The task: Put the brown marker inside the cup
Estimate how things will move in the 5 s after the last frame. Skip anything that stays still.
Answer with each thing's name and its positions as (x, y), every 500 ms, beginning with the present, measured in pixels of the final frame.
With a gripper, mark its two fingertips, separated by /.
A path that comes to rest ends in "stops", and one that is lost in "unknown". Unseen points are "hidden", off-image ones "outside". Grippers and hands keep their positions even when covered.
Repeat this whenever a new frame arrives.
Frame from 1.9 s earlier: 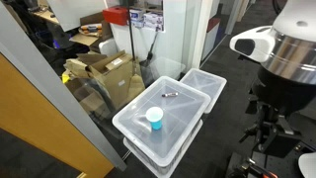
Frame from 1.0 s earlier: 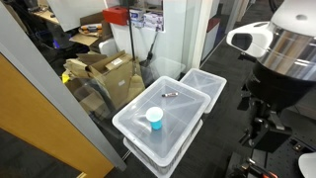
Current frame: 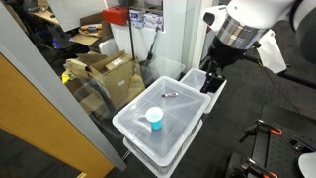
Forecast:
gripper: (204, 71)/(203, 91) (199, 58)/(200, 76) (190, 62)/(191, 79) (189, 67)/(189, 83) (189, 68)/(189, 84) (187, 71)/(188, 87) (184, 71)/(184, 86) (178, 71)/(178, 84) (172, 72)/(172, 85) (172, 73)/(172, 85) (174, 76)/(175, 87)

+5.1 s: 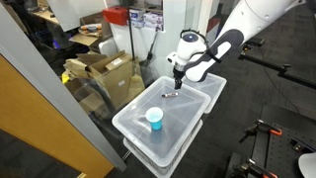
gripper: (175, 77)/(176, 88) (175, 82)/(177, 93) (175, 85)/(177, 95) (175, 84)/(177, 94) (174, 86)/(177, 96) (172, 88)/(175, 98) (171, 88)/(173, 97) (170, 87)/(171, 97) (170, 90)/(171, 99) (169, 92)/(170, 97) (169, 93)/(169, 95)

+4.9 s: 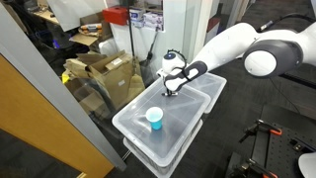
brown marker: (169, 94) (169, 93) (171, 89) (173, 86) (175, 88) (176, 92) (173, 93) (171, 92) (168, 90) (168, 84) (169, 81)
gripper: (169, 93)/(169, 95) (169, 93)/(169, 95) (170, 89)/(170, 91) (172, 86)/(172, 88) (174, 87)/(174, 89) (175, 92)/(175, 94) (173, 93)/(173, 95) (168, 94)/(167, 96) (168, 88)/(167, 90) (169, 82)/(167, 84) (169, 79)/(167, 81)

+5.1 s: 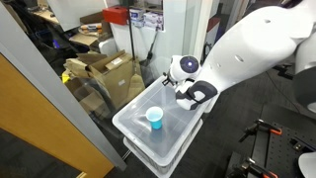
brown marker: (169, 80) (171, 78) (170, 78) (166, 81) (160, 86) (153, 94) (149, 99) (148, 103) (148, 104) (148, 108) (149, 110)
gripper: (170, 79)/(168, 80) (172, 76)/(170, 77) (172, 76)/(169, 77) (166, 78)/(164, 79) (159, 83)/(157, 85) (153, 90)/(151, 92) (149, 96)/(146, 98) (148, 98)/(145, 101) (149, 99)/(147, 102) (148, 105)/(146, 107) (150, 106)/(148, 109)

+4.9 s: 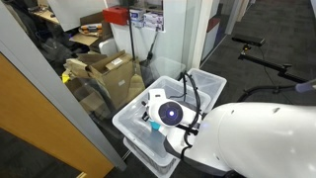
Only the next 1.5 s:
gripper: (150, 107)/(148, 109) (154, 104)/(147, 112) (155, 101)/(145, 114) (155, 97)/(145, 110)

